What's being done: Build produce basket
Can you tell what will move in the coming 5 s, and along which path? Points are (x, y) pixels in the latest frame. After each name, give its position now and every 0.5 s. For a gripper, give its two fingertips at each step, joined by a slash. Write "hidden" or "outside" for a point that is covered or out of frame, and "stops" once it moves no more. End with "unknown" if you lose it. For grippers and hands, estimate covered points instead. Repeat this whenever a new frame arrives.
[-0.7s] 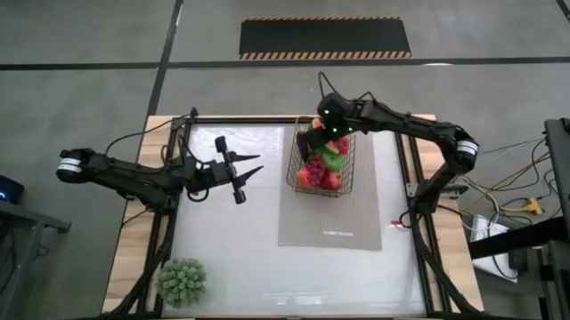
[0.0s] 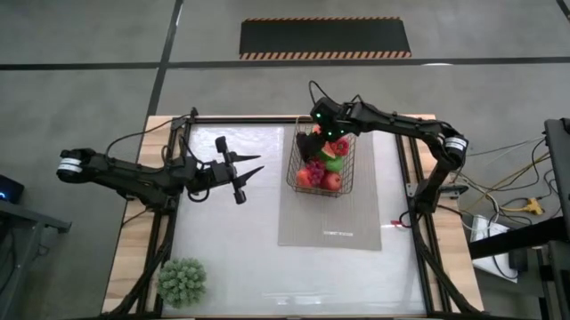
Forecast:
robot's left gripper: (259, 155)/(262, 164) (260, 157)/(263, 165) (253, 208)/(249, 216) (231, 190)/(230, 199) (221, 184)/(221, 193) (214, 184)/(213, 192) (216, 185)/(215, 193) (219, 187)/(219, 195) (223, 189)/(222, 197) (226, 190)/(225, 198) (228, 192)/(227, 200)
robot's right gripper: (313, 141)/(321, 136) (320, 151)/(328, 142) (324, 205)/(323, 194) (355, 193)/(355, 185) (370, 186)/(370, 181) (374, 183)/(375, 181) (368, 183)/(368, 181) stops

